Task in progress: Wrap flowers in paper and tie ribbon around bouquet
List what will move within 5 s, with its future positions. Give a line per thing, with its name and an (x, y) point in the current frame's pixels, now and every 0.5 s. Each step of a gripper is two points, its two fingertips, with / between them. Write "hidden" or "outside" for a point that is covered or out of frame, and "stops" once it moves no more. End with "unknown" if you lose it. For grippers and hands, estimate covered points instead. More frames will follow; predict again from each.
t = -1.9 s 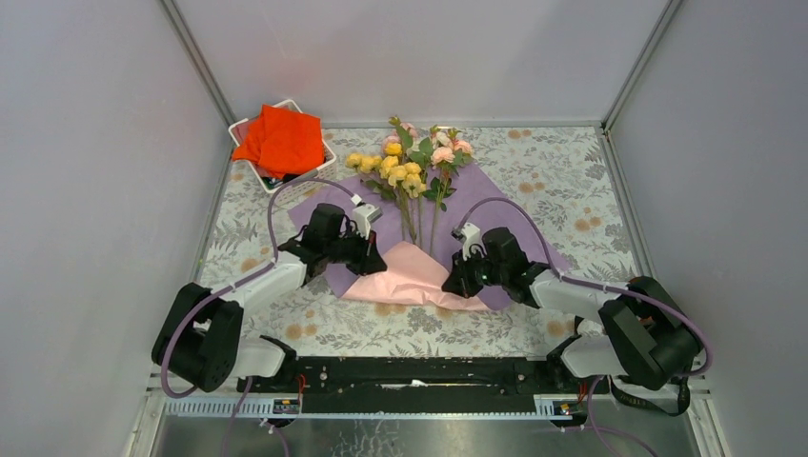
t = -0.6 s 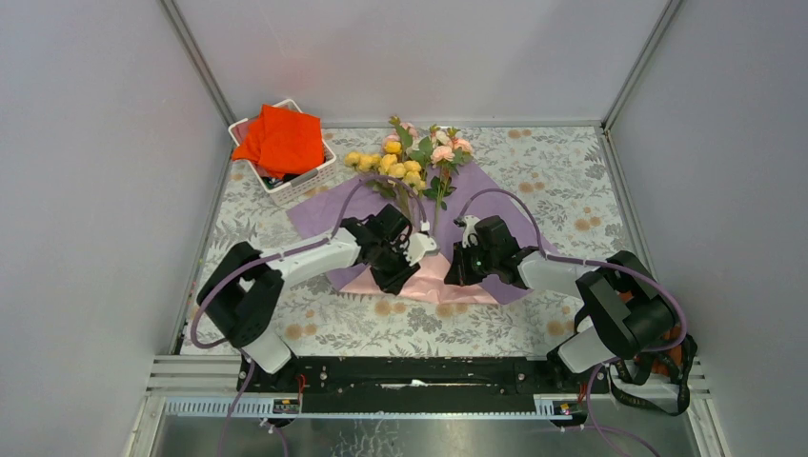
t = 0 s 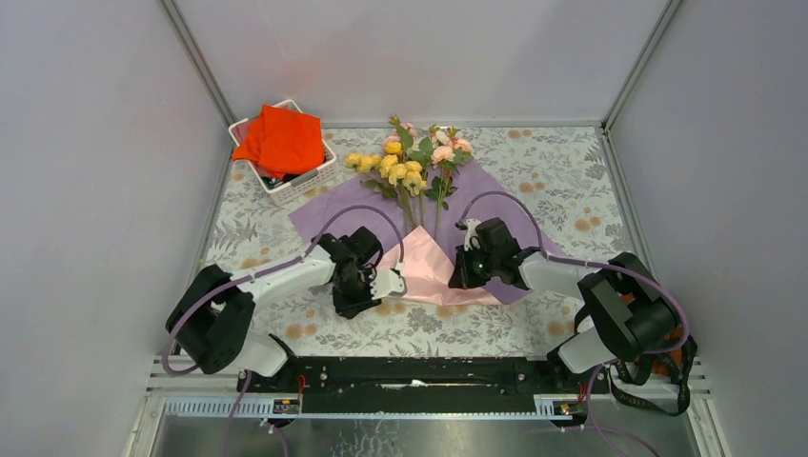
robot's left gripper: (353, 309)/(353, 317) (381, 294)/(382, 298) (379, 295)/(380, 299) (375, 292)/(375, 296) (373, 293)/(373, 297) (370, 295)/(370, 299) (413, 296)/(413, 298) (394, 300)/(394, 302) (327, 299)/(327, 299) (384, 259)/(384, 259) (395, 291)/(395, 291)
robot's right gripper: (450, 284)/(450, 284) (449, 283)/(453, 282) (430, 265)/(430, 265) (459, 303)/(459, 303) (498, 277)/(498, 277) (448, 294)/(448, 294) (448, 296)/(448, 296) (448, 296)/(448, 296) (451, 297)/(451, 297) (453, 297)/(453, 297) (489, 297)/(489, 297)

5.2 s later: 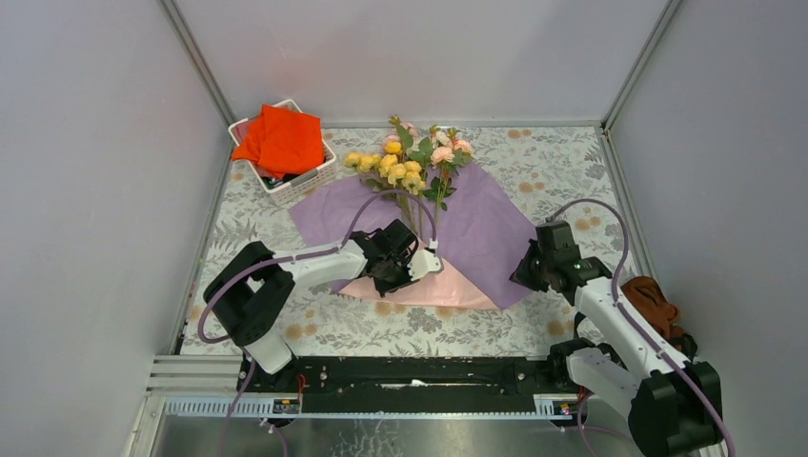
robot's left gripper: (395, 292)/(395, 292) (395, 292)/(395, 292) (395, 292)/(395, 292) (395, 292)/(395, 292) (398, 291)/(399, 292) (431, 282)/(432, 286) (438, 280)/(440, 283) (436, 278)/(438, 281) (432, 271)/(437, 279) (440, 265)/(446, 273) (441, 264)/(447, 273)
robot's right gripper: (511, 277)/(511, 277) (477, 303)/(477, 303) (493, 291)/(504, 297) (467, 297)/(481, 311) (484, 302)/(484, 302) (490, 290)/(491, 290) (473, 285)/(483, 297) (486, 276)/(486, 276) (476, 274)/(476, 274) (473, 281)/(489, 283) (482, 272)/(500, 283)

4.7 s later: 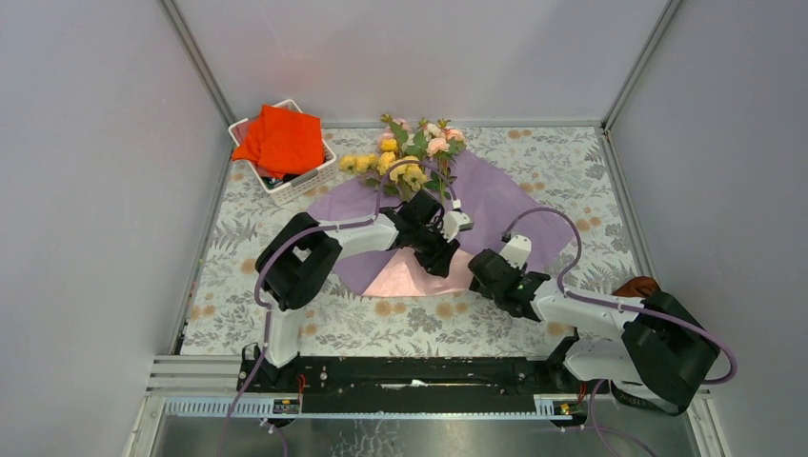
robot's right gripper: (477, 278)/(497, 285) (486, 274)/(496, 281) (524, 269)/(532, 275) (475, 278)/(475, 278) (536, 279)/(536, 279) (502, 276)/(512, 289) (498, 274)/(505, 286) (505, 275)/(505, 275) (501, 261)/(501, 261) (473, 273)/(499, 275) (490, 264)/(509, 272)

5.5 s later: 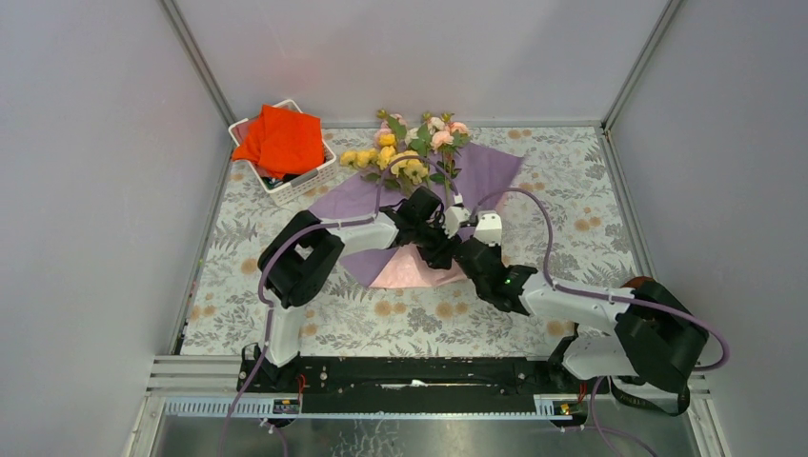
purple and pink wrapping paper: (418, 216) (418, 215) (413, 213) (402, 210) (393, 208) (389, 207) (390, 208) (390, 212) (387, 217) (386, 216) (392, 223)
robot's left gripper: (442, 254)/(448, 264) (393, 230)/(409, 244) (396, 250)/(398, 251) (400, 249)/(400, 249) (392, 241)/(402, 245) (354, 188)/(371, 193) (371, 206)/(373, 206) (359, 220)/(359, 220) (357, 222)/(357, 222) stops
robot's right gripper: (480, 254)/(480, 254) (483, 259)/(483, 259) (482, 256)/(482, 256) (443, 254)/(443, 254) (409, 266)/(409, 266) (407, 266)/(407, 266) (407, 266)/(407, 266) (403, 294)/(412, 277) (416, 264)/(416, 264) (452, 267)/(466, 269) (427, 210)/(441, 215)

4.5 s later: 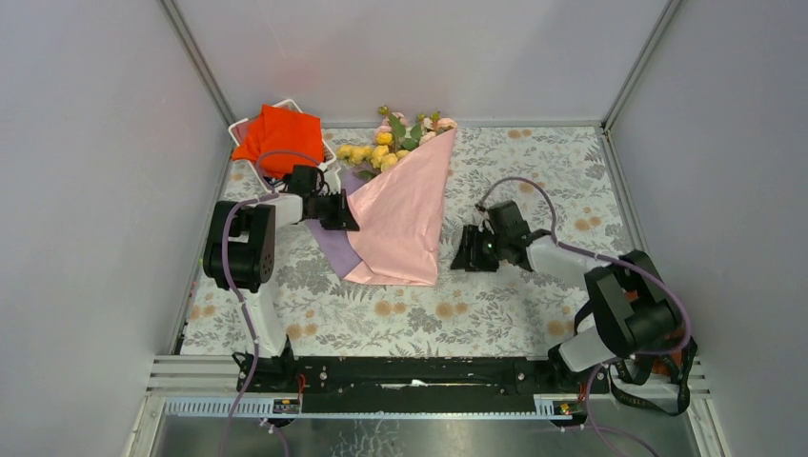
purple and pink wrapping paper: (386, 216) (393, 223) (399, 231) (404, 237) (401, 236) (400, 236) (401, 236) (408, 235) (424, 236) (429, 236) (431, 237)
yellow flower bunch: (383, 168) (386, 174) (389, 180) (391, 186) (391, 186) (391, 186) (391, 186) (393, 184) (399, 180) stops
pink flower stems: (417, 151) (422, 158) (428, 165) (433, 170) stops
robot's left gripper: (356, 226)/(356, 226) (357, 226)/(357, 226) (370, 246)/(370, 246) (371, 246)/(371, 246) (318, 222)/(344, 218) (312, 243)/(335, 228) (333, 237)/(347, 227) (357, 235)/(357, 235) (409, 228)/(409, 228) (411, 245)/(411, 245) (419, 245)/(419, 245)
robot's right gripper: (451, 266)/(465, 268) (427, 210)/(440, 215) (452, 236)/(452, 236) (425, 234)/(426, 234) (397, 268)/(397, 268) (397, 268)/(397, 268) (397, 268)/(397, 268) (395, 268)/(395, 268) (396, 266)/(396, 266) (418, 243)/(419, 243) (453, 240)/(455, 241)

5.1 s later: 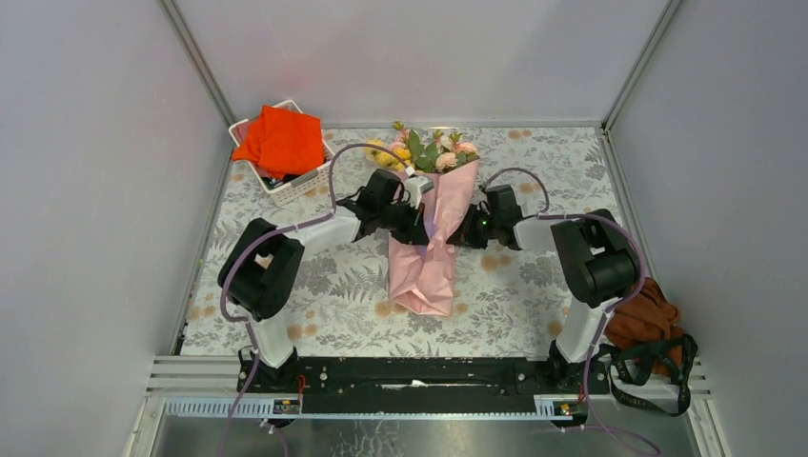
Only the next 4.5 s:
robot's left gripper: (429, 240)/(429, 240) (435, 249)/(435, 249) (434, 250)/(434, 250) (434, 250)/(434, 250) (434, 249)/(434, 249) (435, 247)/(435, 247) (438, 231)/(442, 238) (434, 273)/(435, 275) (440, 306)/(439, 319) (425, 276)/(425, 276)
robot's right gripper: (448, 241)/(448, 241) (438, 245)/(441, 247) (442, 216)/(455, 223) (442, 219)/(443, 219) (438, 215)/(451, 223) (441, 214)/(442, 215) (454, 217)/(454, 217) stops

